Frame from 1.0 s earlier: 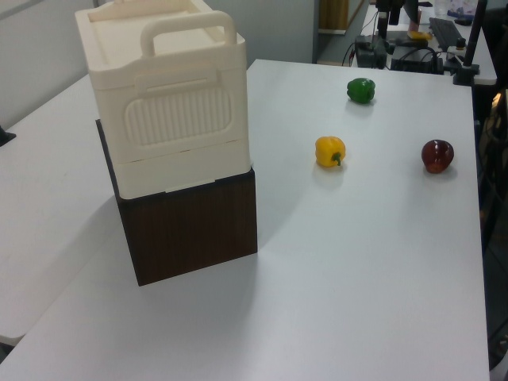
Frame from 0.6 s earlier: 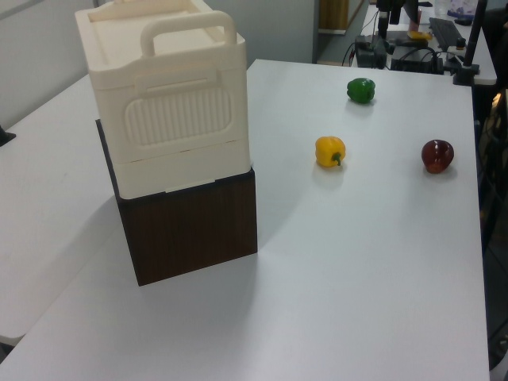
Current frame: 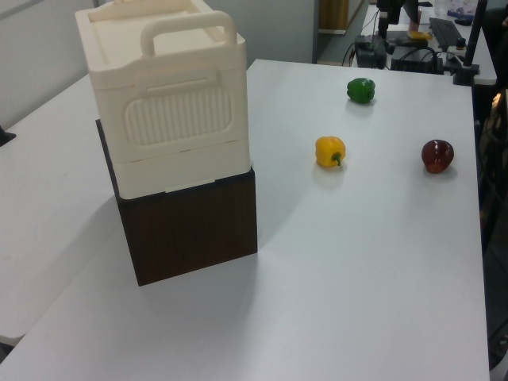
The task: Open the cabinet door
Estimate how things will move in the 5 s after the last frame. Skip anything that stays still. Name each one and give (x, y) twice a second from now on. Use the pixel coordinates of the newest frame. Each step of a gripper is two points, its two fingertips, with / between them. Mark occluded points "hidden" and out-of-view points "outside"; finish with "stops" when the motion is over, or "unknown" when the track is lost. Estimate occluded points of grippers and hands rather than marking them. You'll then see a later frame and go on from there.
gripper: (393, 25)/(383, 30) (392, 25)/(382, 30) (390, 26)/(381, 31) (384, 31)/(377, 36) (350, 41)/(352, 48) (314, 49)/(322, 59) (278, 61)/(286, 73) (249, 88)/(254, 99) (246, 101)/(248, 105) stops

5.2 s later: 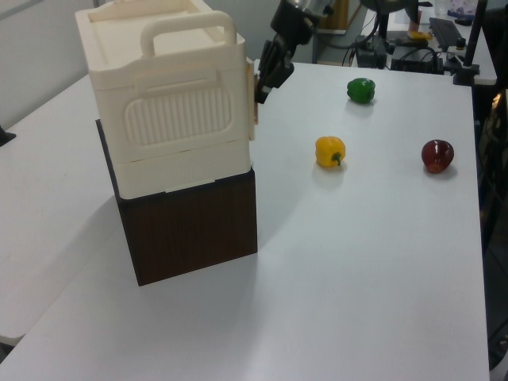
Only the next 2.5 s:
cream plastic cabinet door: (230, 79) (254, 69) (261, 59) (260, 52) (257, 48) (256, 48)
gripper: (257, 99)/(258, 102) (305, 73)/(308, 78) (353, 39)/(350, 52) (372, 28)/(359, 41) (390, 25)/(383, 36) (393, 25)/(386, 35)

